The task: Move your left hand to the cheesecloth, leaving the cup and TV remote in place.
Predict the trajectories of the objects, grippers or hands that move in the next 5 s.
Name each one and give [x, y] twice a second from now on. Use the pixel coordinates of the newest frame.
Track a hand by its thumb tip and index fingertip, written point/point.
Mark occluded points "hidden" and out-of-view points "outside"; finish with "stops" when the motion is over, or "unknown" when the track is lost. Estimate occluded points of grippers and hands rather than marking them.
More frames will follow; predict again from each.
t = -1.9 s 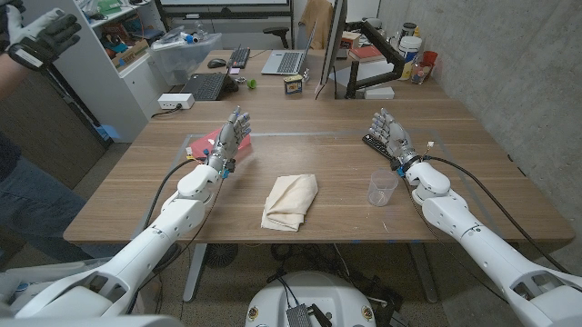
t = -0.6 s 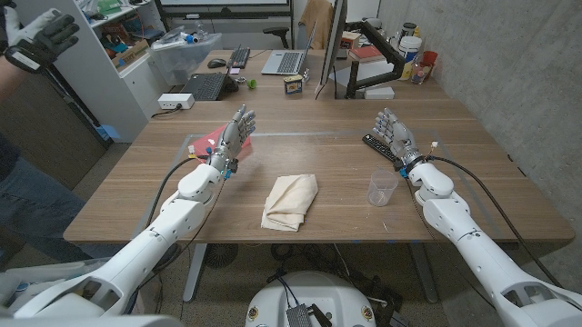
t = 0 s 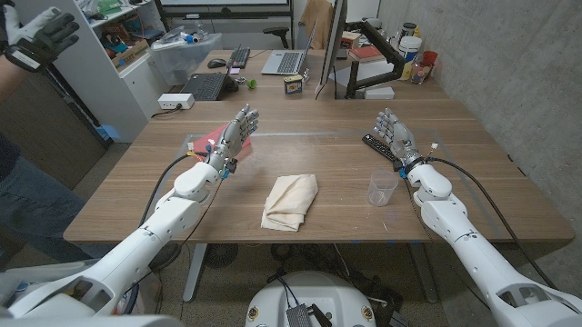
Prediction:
left robot hand: [248, 104]/[256, 110] [251, 104]/[259, 109] [253, 104]/[261, 109] [256, 104]/[264, 108] [256, 104]/[265, 106] [259, 104]/[266, 104] [263, 106]/[270, 105] [267, 108]/[273, 105] [271, 111]/[276, 105] [275, 112]/[280, 106] [282, 114]/[286, 107]
right robot hand: [387, 109]/[379, 114] [390, 108]/[382, 113] [393, 107]/[384, 112] [396, 105]/[387, 111] [397, 105]/[387, 110] stops

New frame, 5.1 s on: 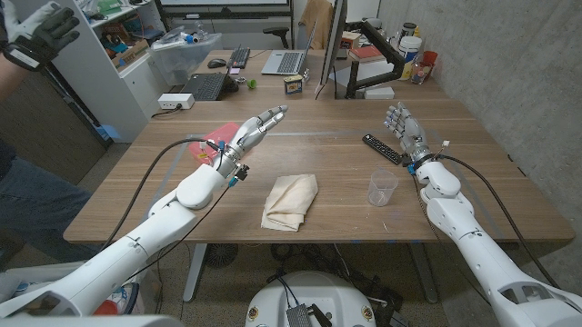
left robot hand: [283, 114]/[287, 107] [288, 115]/[292, 107] [292, 117]/[296, 107] [296, 121]/[298, 110] [300, 124]/[301, 113] [303, 130]/[304, 117] [306, 136]/[306, 122] [307, 142]/[307, 128] [308, 147]/[308, 133] [308, 153]/[306, 138] [308, 160]/[307, 142]

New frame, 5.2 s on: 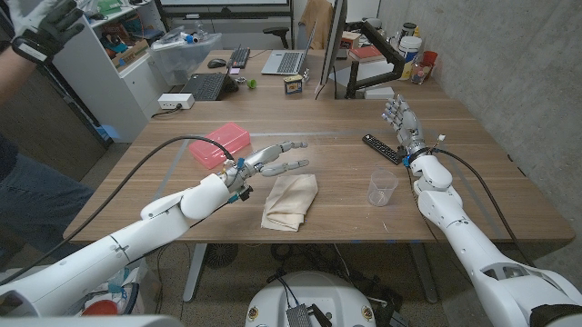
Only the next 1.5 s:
left robot hand: [308, 163]/[307, 144] [309, 168]/[308, 148] [310, 173]/[309, 152] [311, 179]/[309, 155]

